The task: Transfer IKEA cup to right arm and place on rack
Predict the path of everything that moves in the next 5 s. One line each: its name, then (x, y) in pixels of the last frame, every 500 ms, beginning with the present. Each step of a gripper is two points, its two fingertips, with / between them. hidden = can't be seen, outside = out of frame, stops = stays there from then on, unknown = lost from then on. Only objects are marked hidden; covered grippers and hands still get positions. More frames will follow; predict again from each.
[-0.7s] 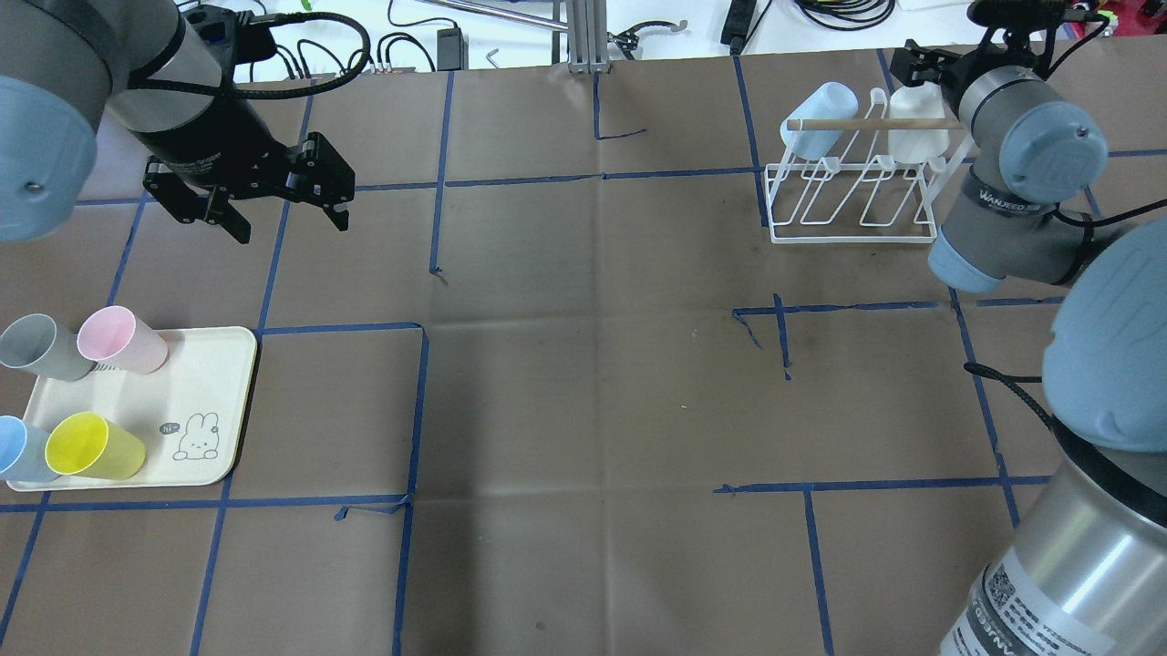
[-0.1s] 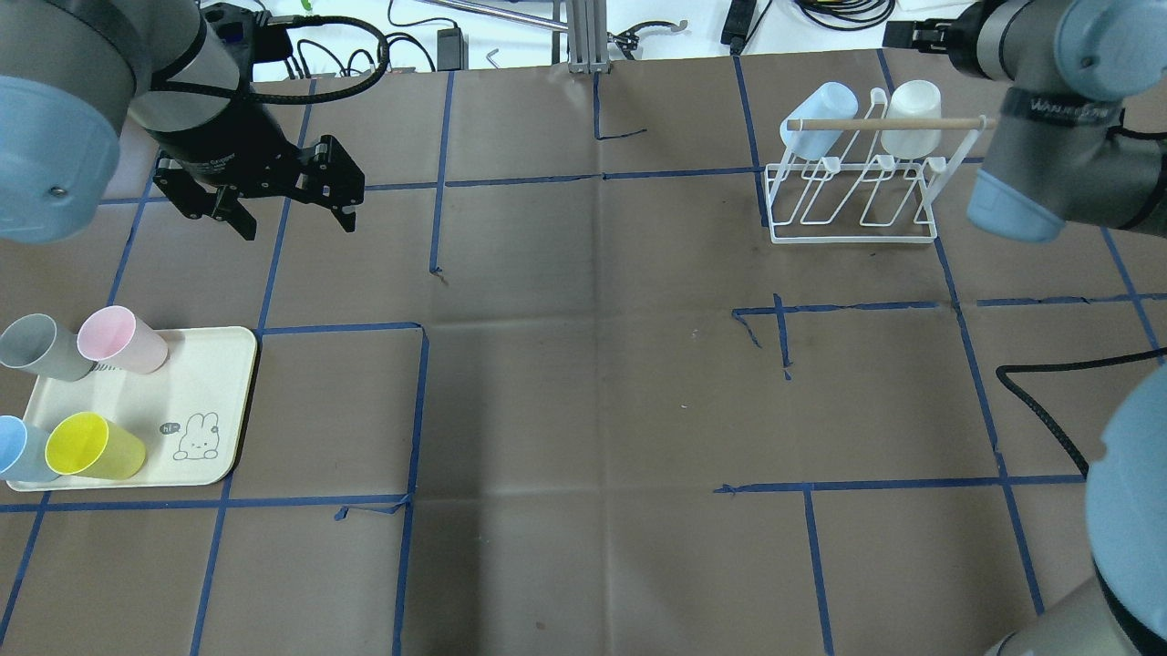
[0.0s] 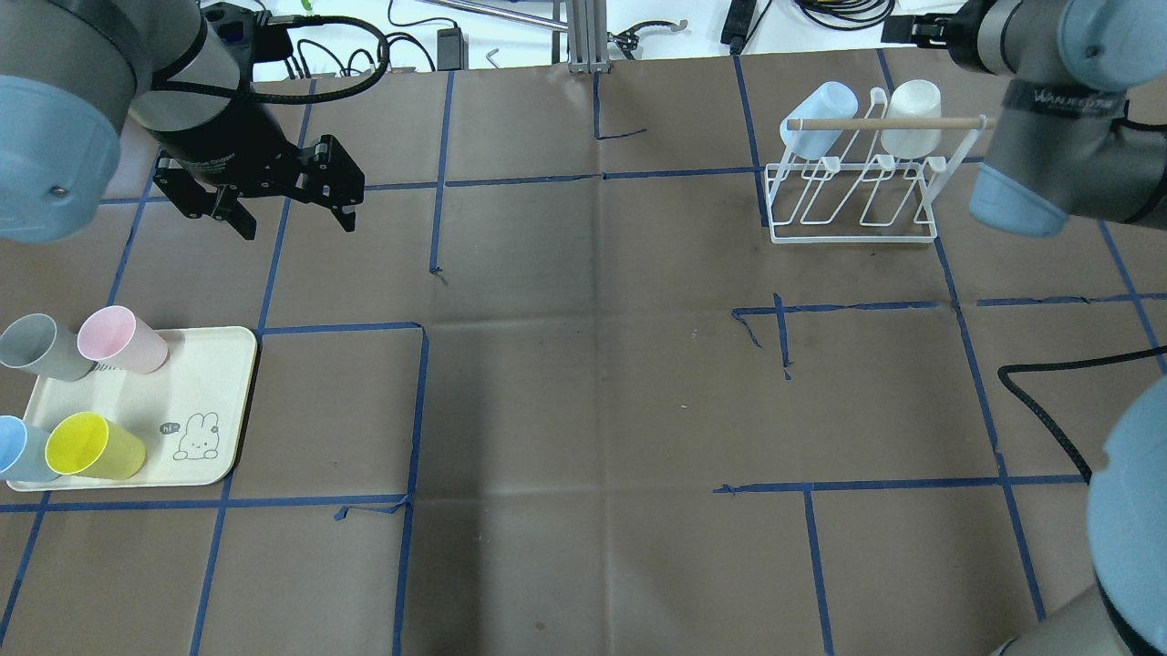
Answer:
robot's right gripper: (881, 23)/(955, 28) (800, 46)/(878, 55) (765, 92)/(850, 107) (754, 141)/(846, 161) (730, 215)/(824, 235) (738, 270)/(833, 289) (747, 263)/(849, 282) (746, 237)/(849, 255) (747, 240)/(847, 251) stops

